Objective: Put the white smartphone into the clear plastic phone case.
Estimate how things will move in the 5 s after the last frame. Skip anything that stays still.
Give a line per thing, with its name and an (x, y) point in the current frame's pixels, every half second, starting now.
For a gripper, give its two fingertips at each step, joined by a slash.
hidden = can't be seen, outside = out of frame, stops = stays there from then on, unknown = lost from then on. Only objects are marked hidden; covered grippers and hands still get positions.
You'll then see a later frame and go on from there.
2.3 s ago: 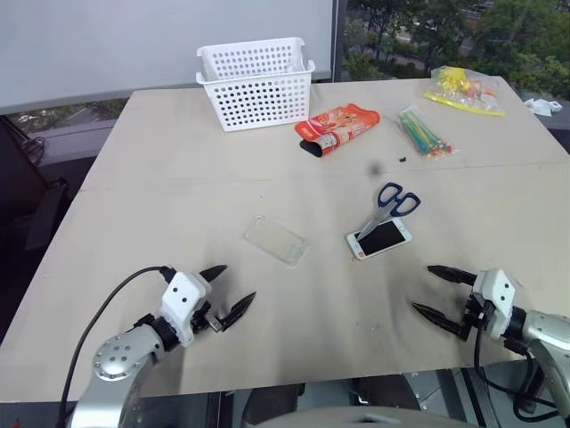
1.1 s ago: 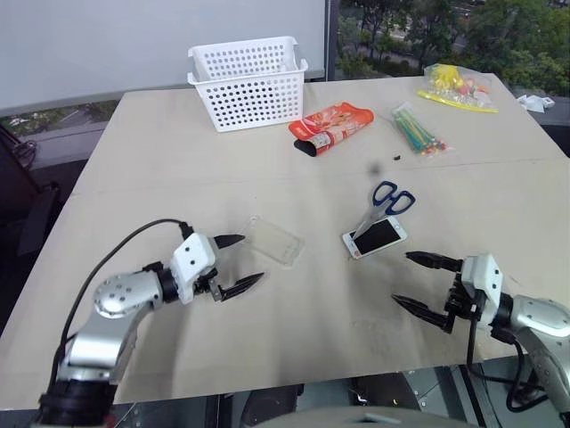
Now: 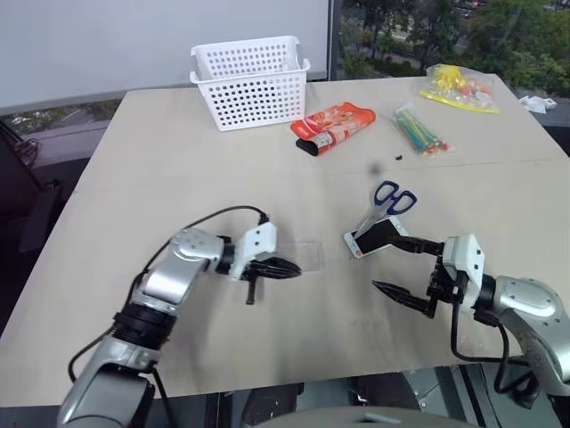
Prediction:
white smartphone: (376, 236) (373, 236) (370, 236) (368, 235) (366, 233) (363, 233) stops
blue-handled scissors: (386, 204) (379, 200) (371, 195) (370, 186) (374, 177) (372, 175) (370, 173) (372, 167) (404, 135) (409, 140) (406, 145)
left gripper: (300, 269)/(301, 273) (304, 257)/(311, 272) (297, 236)/(312, 266) (293, 221)/(314, 260) (296, 209)/(318, 247) (296, 193)/(321, 226) (293, 189)/(320, 220) (290, 193)/(317, 223) (288, 193)/(315, 222) (268, 211)/(293, 241) (266, 227)/(289, 261)
right gripper: (386, 238)/(371, 282) (385, 220)/(375, 253) (382, 201)/(378, 222) (382, 189)/(381, 203) (379, 182)/(378, 191) (374, 177)/(376, 187) (371, 178)/(375, 197) (375, 175)/(375, 187) (402, 135)/(402, 143) (374, 181)/(372, 210) (358, 206)/(364, 240)

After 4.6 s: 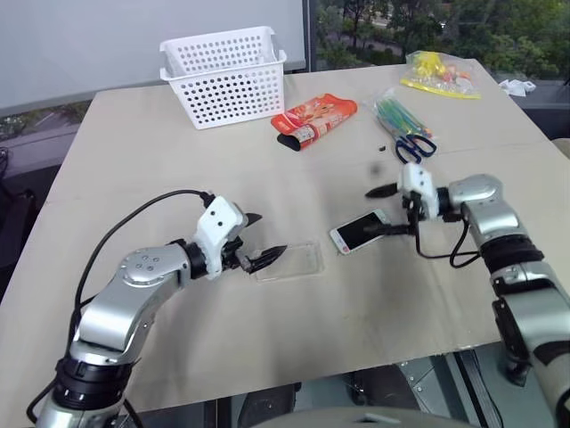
white smartphone: (362, 232) (361, 229) (368, 230) (353, 232) (341, 240) (329, 248) (322, 253) (320, 251) (323, 243) stops
left gripper: (263, 216)/(288, 245) (267, 230)/(289, 265) (266, 231)/(289, 266) (262, 221)/(285, 255) (279, 230)/(294, 253) (296, 240)/(302, 250) (305, 247)/(306, 251) (303, 247)/(304, 251) (303, 253)/(304, 257) (307, 255)/(307, 259) (308, 257)/(308, 260)
right gripper: (365, 194)/(363, 229) (356, 209)/(364, 243) (363, 217)/(371, 244) (352, 218)/(354, 247) (342, 226)/(344, 254) (332, 233)/(334, 261) (325, 238)/(327, 267) (322, 235)/(323, 266) (338, 198)/(332, 241) (336, 213)/(340, 252) (336, 225)/(343, 259)

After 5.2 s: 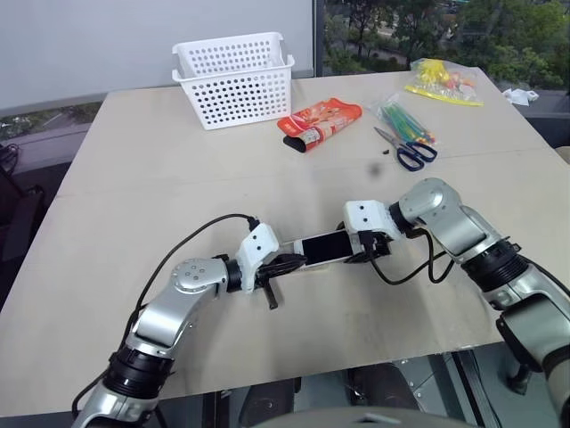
left gripper: (307, 258)/(307, 260) (305, 257)/(305, 260) (304, 257)/(304, 259) (302, 258)/(302, 261) (297, 263)/(297, 266) (294, 262)/(294, 265) (276, 258)/(276, 260) (271, 258)/(271, 260) (281, 246)/(281, 248) (297, 246)/(297, 250) (298, 245)/(298, 249)
right gripper: (337, 229)/(344, 262) (328, 220)/(337, 259) (370, 222)/(370, 237) (343, 229)/(343, 233) (331, 236)/(332, 239) (323, 219)/(325, 228) (338, 229)/(346, 265) (327, 224)/(338, 259) (332, 230)/(341, 261) (329, 241)/(332, 271) (329, 240)/(329, 269)

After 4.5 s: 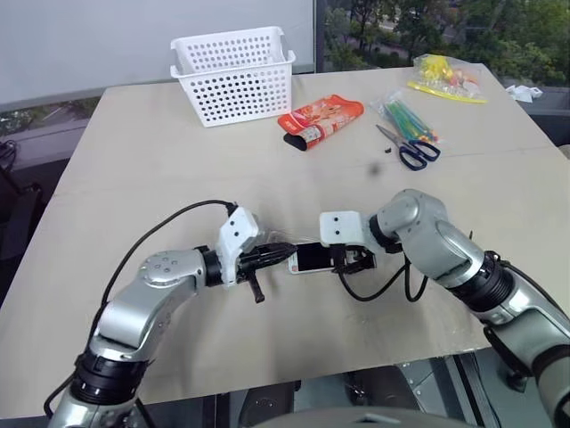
clear plastic phone case: (294, 250) (294, 251) (294, 252) (295, 253) (298, 255) (301, 257) (302, 258) (302, 258) (302, 257) (320, 260) (321, 257)
left gripper: (297, 246)/(297, 250) (298, 245)/(298, 249) (300, 245)/(300, 248) (302, 245)/(303, 248) (304, 247)/(305, 251) (306, 251)/(306, 254) (310, 253)/(310, 256) (305, 248)/(305, 251) (284, 227)/(284, 230) (285, 250)/(285, 252) (289, 250)/(289, 252)
right gripper: (329, 241)/(332, 271) (329, 240)/(329, 269) (329, 239)/(326, 267) (330, 239)/(323, 266) (331, 241)/(325, 269) (329, 244)/(325, 273) (329, 239)/(326, 272) (362, 249)/(357, 263) (367, 259)/(367, 264) (361, 259)/(361, 264) (344, 258)/(344, 262)

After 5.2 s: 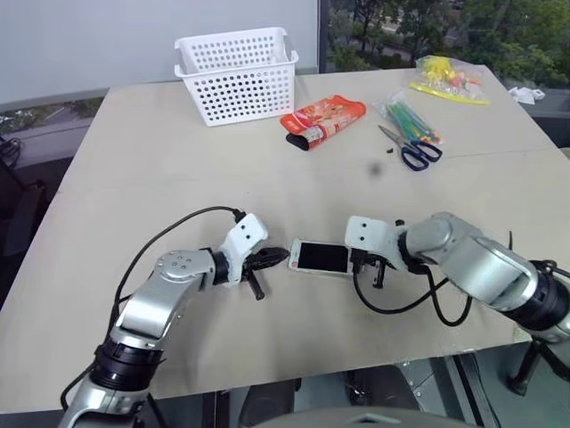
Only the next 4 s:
white smartphone: (323, 258) (322, 260) (319, 259) (315, 259) (308, 257) (307, 255) stops
clear plastic phone case: (322, 259) (321, 263) (318, 261) (314, 261) (308, 259) (307, 255) stops
blue-handled scissors: (413, 150) (412, 149) (407, 151) (398, 157) (385, 161) (384, 156) (391, 151) stops
left gripper: (290, 251)/(290, 254) (311, 237)/(311, 241) (311, 252)/(311, 255) (307, 263)/(307, 266) (303, 268)/(303, 271) (304, 271)/(304, 273) (307, 269)/(307, 272) (301, 260)/(301, 263) (296, 251)/(296, 254)
right gripper: (351, 259)/(351, 262) (361, 241)/(361, 245) (349, 255)/(349, 259) (340, 262)/(340, 266) (332, 259)/(332, 262) (331, 251)/(330, 254) (334, 244)/(333, 249) (333, 251)/(330, 262) (332, 258)/(328, 276)

